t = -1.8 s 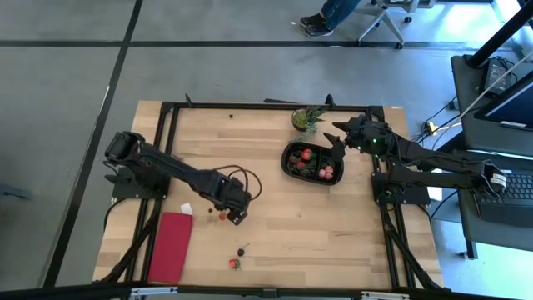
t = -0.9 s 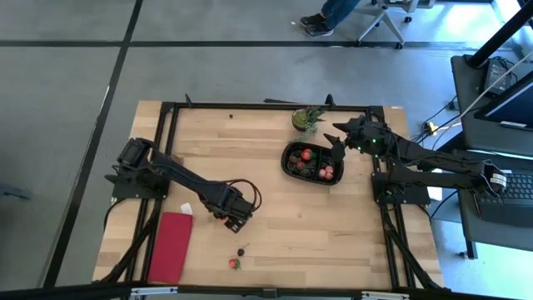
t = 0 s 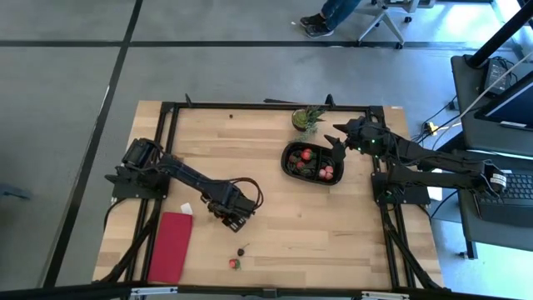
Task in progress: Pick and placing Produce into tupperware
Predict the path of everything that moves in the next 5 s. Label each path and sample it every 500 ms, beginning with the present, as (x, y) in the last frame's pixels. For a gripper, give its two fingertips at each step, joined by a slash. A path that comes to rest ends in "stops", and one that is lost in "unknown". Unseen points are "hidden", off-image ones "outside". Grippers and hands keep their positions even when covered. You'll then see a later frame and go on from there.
robot's left gripper: (221, 213)/(227, 218) (226, 202)/(230, 207) (270, 176)/(272, 180) (294, 156)/(296, 161) (294, 157)/(296, 162) (292, 155)/(292, 164) (248, 152)/(250, 162) (218, 178)/(223, 188) (214, 190)/(219, 201) (218, 210)/(222, 222) (209, 198)/(214, 207)

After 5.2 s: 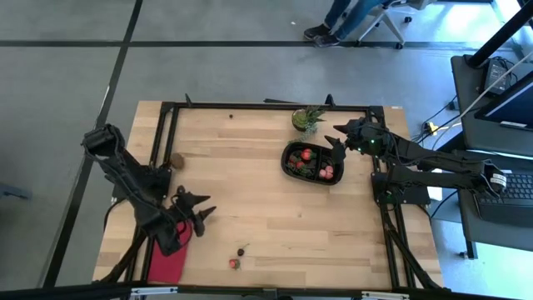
robot's left gripper: (211, 197)/(216, 206) (212, 187)/(217, 196) (212, 190)/(217, 198) (209, 194)/(214, 202) (212, 203)/(216, 213) (211, 203)/(215, 213) (211, 204)/(215, 214) stops

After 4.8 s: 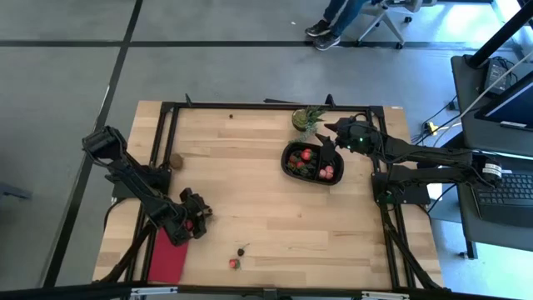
small dark blueberry: (210, 210) (210, 210) (210, 210) (210, 210) (218, 200) (254, 178) hidden hidden hidden hidden hidden
robot's left gripper: (210, 208)/(212, 214) (211, 208)/(213, 212) (211, 209)/(212, 211) (212, 209)/(212, 211) (218, 198)/(219, 199) (255, 176)/(255, 177) (286, 158)/(286, 159) (298, 159)/(299, 161) (294, 156)/(295, 162) (275, 120)/(280, 133) (241, 87)/(250, 97)

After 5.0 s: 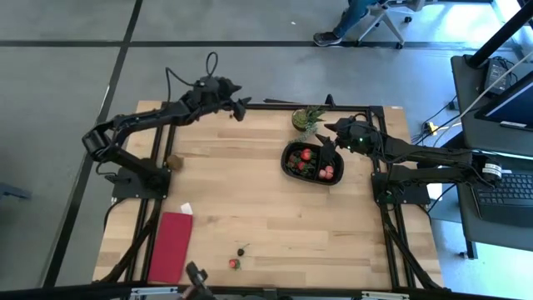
robot's left gripper: (241, 87)/(250, 97) (228, 99)/(237, 107) (229, 104)/(238, 111) (227, 110)/(235, 116) stops

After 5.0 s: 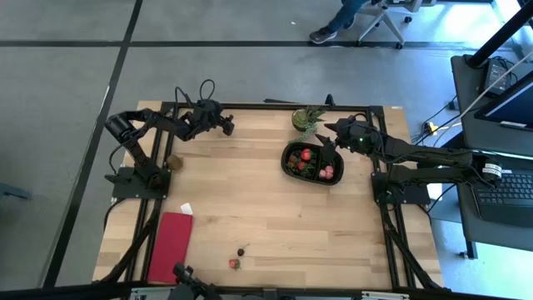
robot's left gripper: (223, 111)/(233, 118) (225, 111)/(234, 118) (226, 110)/(235, 117) (226, 112)/(235, 118) (225, 114)/(235, 120) (228, 113)/(237, 118) (229, 115)/(237, 120) (229, 116)/(236, 120) (230, 116)/(236, 120) stops

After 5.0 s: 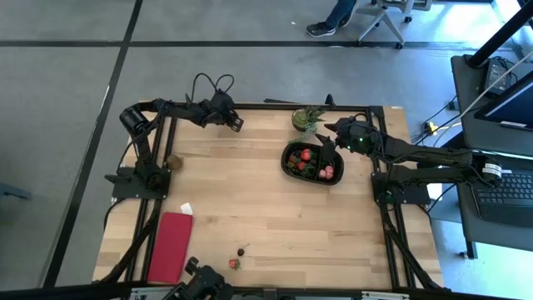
robot's left gripper: (233, 118)/(235, 120) (236, 120)/(237, 120) (257, 135)/(257, 135) (266, 130)/(266, 131) (260, 112)/(265, 122) (254, 108)/(261, 119) (257, 118)/(261, 128) (260, 122)/(263, 131) (261, 128)/(262, 137) stops

